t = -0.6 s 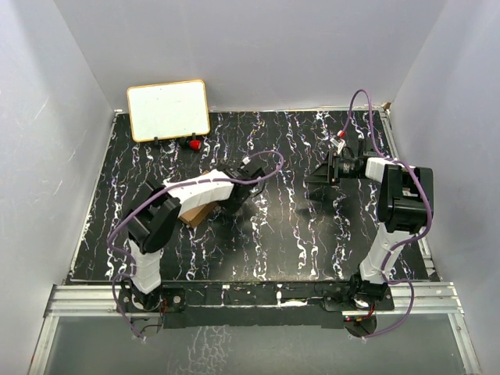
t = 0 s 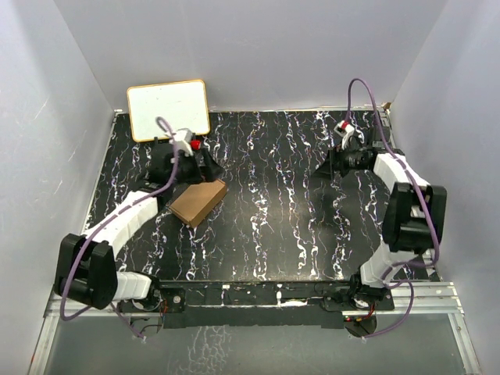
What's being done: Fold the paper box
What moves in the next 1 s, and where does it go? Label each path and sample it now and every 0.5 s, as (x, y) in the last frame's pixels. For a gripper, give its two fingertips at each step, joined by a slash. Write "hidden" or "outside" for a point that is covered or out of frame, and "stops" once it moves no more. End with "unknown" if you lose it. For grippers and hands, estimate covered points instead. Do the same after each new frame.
robot's left gripper: (203, 171)/(224, 169) (172, 128)/(185, 119) (164, 105)/(179, 102)
robot's right gripper: (311, 175)/(321, 168) (339, 117)/(364, 105) (344, 93)/(371, 88)

